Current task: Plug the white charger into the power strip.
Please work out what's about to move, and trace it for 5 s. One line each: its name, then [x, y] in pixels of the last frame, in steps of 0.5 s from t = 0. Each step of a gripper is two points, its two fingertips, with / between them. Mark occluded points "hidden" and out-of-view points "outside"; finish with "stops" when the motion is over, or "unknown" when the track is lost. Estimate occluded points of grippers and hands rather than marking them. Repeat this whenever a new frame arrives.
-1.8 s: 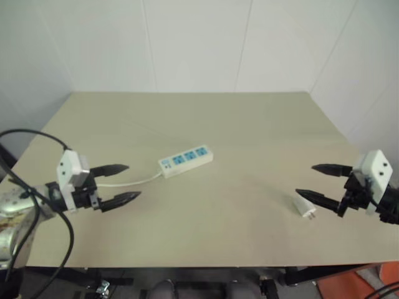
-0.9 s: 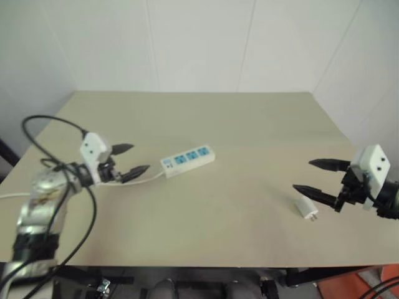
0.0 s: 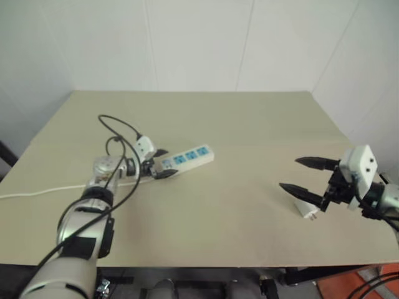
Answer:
white power strip: [188, 161] [187, 160] [191, 166] [203, 194] [207, 206] [206, 206] [207, 206] [213, 207] [213, 210] stops
left gripper: [169, 152]/[179, 171] [167, 157]/[177, 173] [168, 164]/[178, 181] [182, 183]/[183, 208] [188, 186]/[186, 212] [192, 187]/[190, 214] [187, 192]/[186, 219] [194, 194]/[193, 221] [194, 196]/[194, 220] stops
right gripper: [295, 160]/[279, 184] [296, 159]/[280, 183] [297, 160]/[280, 183] [296, 158]/[280, 182] [295, 158]/[279, 182] [295, 159]/[279, 183] [293, 158]/[277, 183] [292, 158]/[277, 182] [292, 157]/[277, 181] [304, 149]/[284, 168] [301, 166]/[291, 177]

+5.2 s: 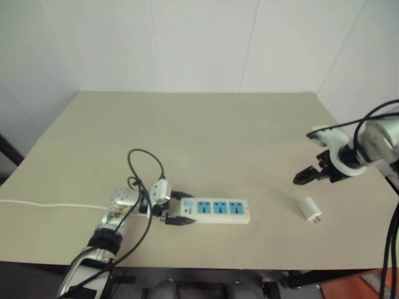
white charger: [307, 207] [307, 207] [307, 207] [307, 207] [307, 207] [299, 200] [269, 159] [231, 162] [208, 184] [202, 191] [199, 195]
right gripper: [298, 175]/[294, 183] [301, 189]/[297, 197] [297, 196]/[293, 204] [296, 197]/[291, 207] [298, 196]/[291, 206] [293, 189]/[285, 198] [264, 151]/[255, 154] [228, 151]/[221, 158] [204, 173]/[198, 183] [198, 180]/[192, 191] [195, 184]/[189, 195]

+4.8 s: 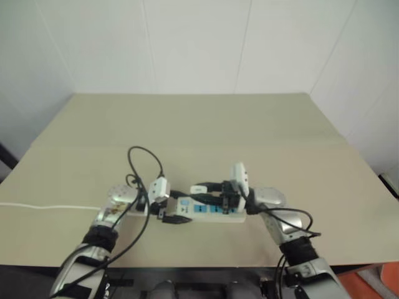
right gripper: [195, 184]/[189, 196] [196, 183]/[190, 194] [197, 182]/[191, 193] [197, 182]/[191, 193] [196, 184]/[190, 195] [195, 186]/[190, 197] [195, 188]/[190, 199] [196, 188]/[192, 200] [197, 189]/[193, 201] [204, 185]/[200, 206] [211, 184]/[208, 207]

